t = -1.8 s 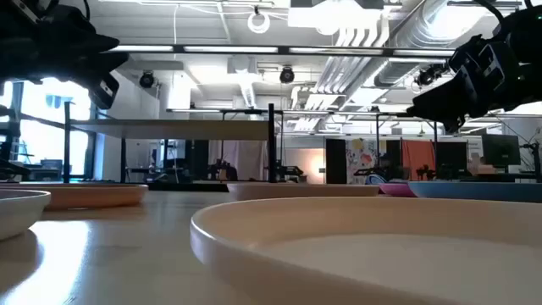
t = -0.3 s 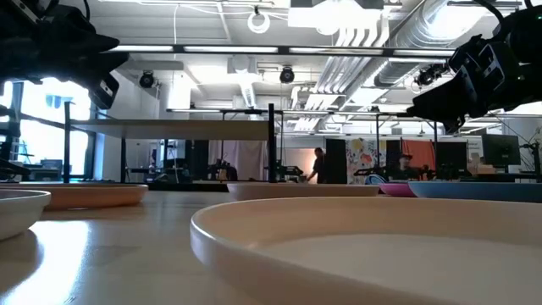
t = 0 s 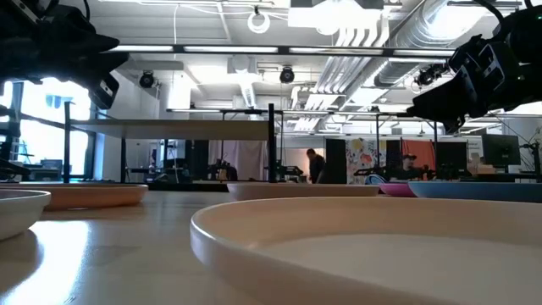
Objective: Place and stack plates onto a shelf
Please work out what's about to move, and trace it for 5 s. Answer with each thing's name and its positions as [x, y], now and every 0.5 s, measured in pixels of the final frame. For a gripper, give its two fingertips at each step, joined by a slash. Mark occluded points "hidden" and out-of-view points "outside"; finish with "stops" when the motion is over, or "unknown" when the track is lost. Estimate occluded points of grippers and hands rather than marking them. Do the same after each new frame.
robot's left gripper: [126, 56]/[118, 46] [126, 56]/[118, 46] [128, 58]/[120, 47] [129, 58]/[122, 47] [139, 68]/[137, 57] [145, 75]/[144, 64] [146, 73]/[145, 62] [144, 38]/[142, 27] outside outside outside
robot's right gripper: [412, 102]/[407, 110] [412, 102]/[407, 110] [412, 102]/[407, 110] [412, 102]/[407, 110] [412, 102]/[407, 110] [409, 99]/[405, 108] [404, 86]/[402, 96] [409, 20]/[405, 33] [379, 7]/[380, 15] [341, 47]/[341, 51] [325, 99]/[325, 101]

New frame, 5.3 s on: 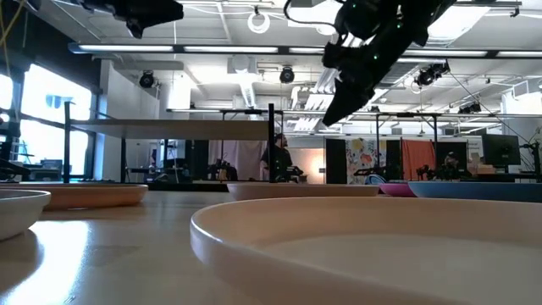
pale green plate: hidden hidden hidden hidden hidden hidden hidden hidden [332, 131] [315, 72] [301, 37]
robot's left gripper: [184, 16]/[183, 11] [182, 38]/[181, 33] [188, 54]/[188, 50] stops
robot's right gripper: [322, 125]/[324, 126] [322, 130]/[324, 132] [327, 149]/[328, 149] [328, 184]/[329, 181] [330, 193]/[331, 190] [332, 196]/[333, 195] [333, 196]/[333, 196] [326, 170]/[326, 170] [322, 113]/[322, 113] [301, 48]/[301, 48] outside

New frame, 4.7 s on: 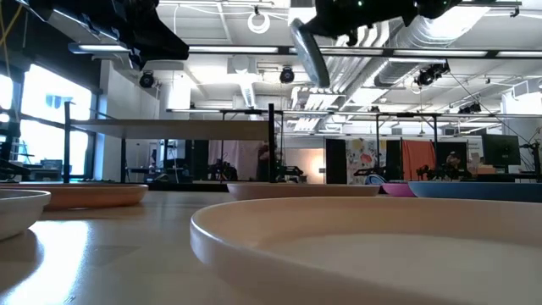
pale green plate: [310, 53] [297, 29] [274, 27] [247, 59] [225, 87] [226, 97] [226, 107] [229, 110] stops
robot's right gripper: [300, 24]/[300, 24] outside [258, 1]/[258, 1] [227, 44]/[227, 44] [224, 68]/[224, 68] [222, 84]/[222, 84] [224, 95]/[224, 95] [228, 100]/[228, 100] [229, 101]/[229, 101] [228, 101]/[228, 101] [233, 107]/[233, 106]

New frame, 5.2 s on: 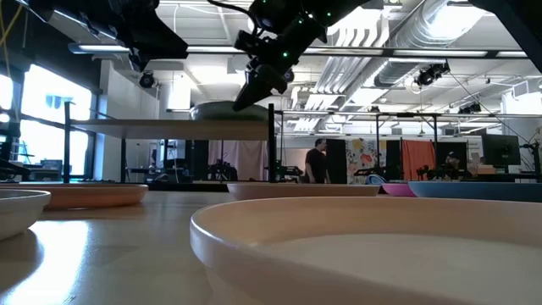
orange plate: [66, 196] [66, 196] [66, 196] [66, 196] [66, 196] [66, 196] [66, 196] [66, 191] [69, 180] [81, 161] [112, 123]
robot's left gripper: [187, 55]/[187, 49] [187, 55]/[187, 49] [161, 82]/[160, 74] [115, 100]/[114, 90] [70, 145]/[69, 137] [57, 179]/[54, 174] [43, 208]/[40, 205] [55, 195]/[54, 195] [33, 184]/[33, 184] [51, 129]/[51, 129] [71, 97]/[71, 97]
robot's right gripper: [233, 107]/[233, 106] [230, 104]/[230, 102] [235, 59]/[235, 59] [238, 39]/[240, 41] [238, 40]/[241, 42] [239, 40]/[241, 42] [241, 42]/[242, 44] [245, 46]/[246, 48] stops

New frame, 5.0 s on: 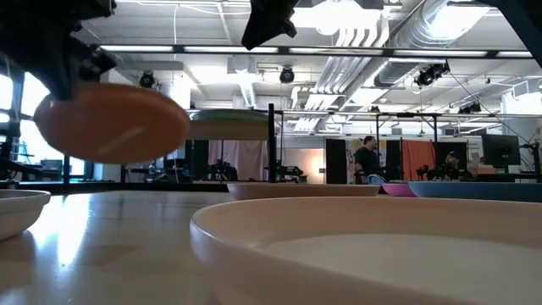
orange plate: [112, 123] [148, 74] [166, 77] [174, 79] [182, 81] [185, 80] [186, 77] [188, 72] [198, 91] [203, 96] [213, 96]
robot's left gripper: [71, 97]/[71, 97] [103, 62]/[103, 62] [124, 79]/[124, 79] [138, 93]/[138, 93] [146, 90]/[146, 90] [153, 85]/[153, 86] [157, 83]/[157, 83] [160, 81]/[154, 84] [158, 82]/[151, 85] [161, 79]/[154, 81] [175, 50]/[170, 52]
robot's right gripper: [243, 44]/[246, 47] [238, 40]/[246, 47] [237, 46]/[245, 55] [231, 68]/[240, 75] [230, 70]/[238, 76] [234, 73]/[235, 73] [237, 75]/[237, 75] [237, 75]/[237, 75] [241, 78]/[241, 78] [243, 81]/[243, 81] [250, 87]/[250, 87]

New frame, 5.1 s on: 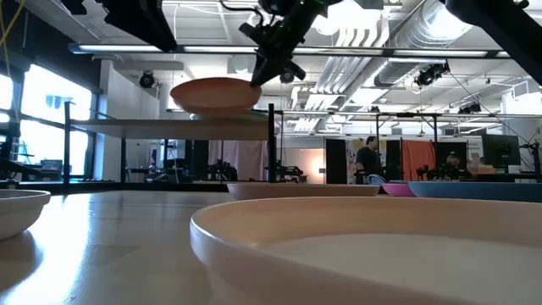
orange plate: [215, 96] [235, 87] [229, 94] [229, 108] [231, 110] [231, 113] stops
robot's left gripper: [176, 49]/[171, 51] [176, 50]/[171, 52] [178, 52]/[174, 54] [178, 53]/[173, 54] [177, 53]/[173, 54] [177, 53]/[173, 54] [171, 58]/[167, 59] [171, 58]/[167, 59] [171, 58]/[167, 59] [148, 72]/[145, 72] [89, 99]/[79, 95]
robot's right gripper: [253, 86]/[253, 86] [268, 87]/[268, 87] [262, 93]/[262, 93] [262, 103]/[262, 103] [262, 102]/[263, 104] [257, 99]/[262, 103] [256, 97]/[261, 102] [253, 98]/[259, 104] [252, 100]/[258, 105] [275, 74]/[280, 80] [275, 54]/[278, 62]

